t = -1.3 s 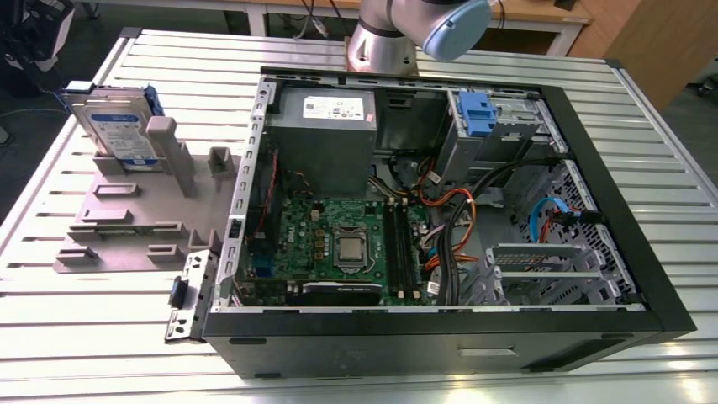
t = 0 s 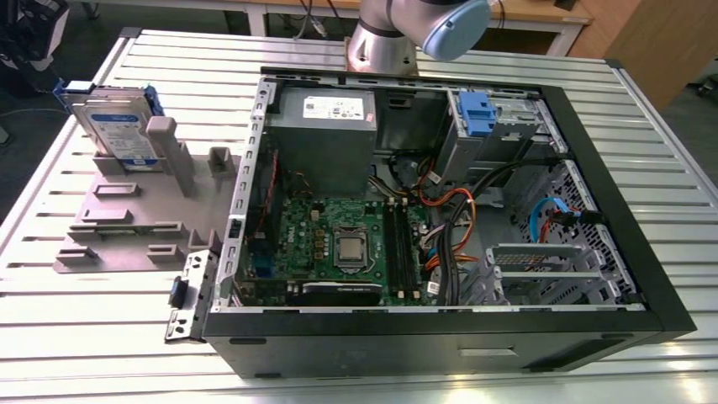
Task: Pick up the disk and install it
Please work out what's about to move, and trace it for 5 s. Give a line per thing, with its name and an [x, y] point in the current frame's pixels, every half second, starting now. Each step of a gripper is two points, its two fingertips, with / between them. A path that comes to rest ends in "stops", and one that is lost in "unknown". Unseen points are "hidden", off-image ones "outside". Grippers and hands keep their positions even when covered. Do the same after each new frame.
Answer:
gripper: [55, 91]/[55, 91] [54, 91]/[54, 91] [51, 91]/[50, 91] [47, 91]/[46, 91] [45, 91]/[45, 91] [44, 91]/[44, 91] [42, 91]/[42, 91] [40, 91]/[39, 91] [37, 91]/[37, 91] stops

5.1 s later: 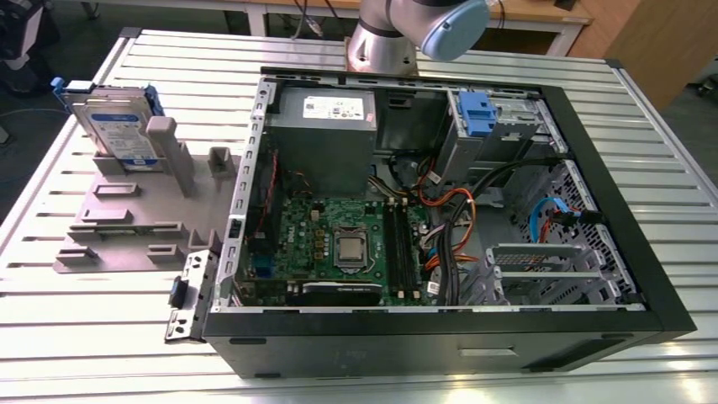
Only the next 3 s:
gripper: [33, 91]/[33, 90] [31, 90]/[30, 90] [27, 90]/[27, 90] [32, 89]/[31, 89] [41, 86]/[40, 86] [47, 84]/[47, 84] [53, 81]/[53, 81]

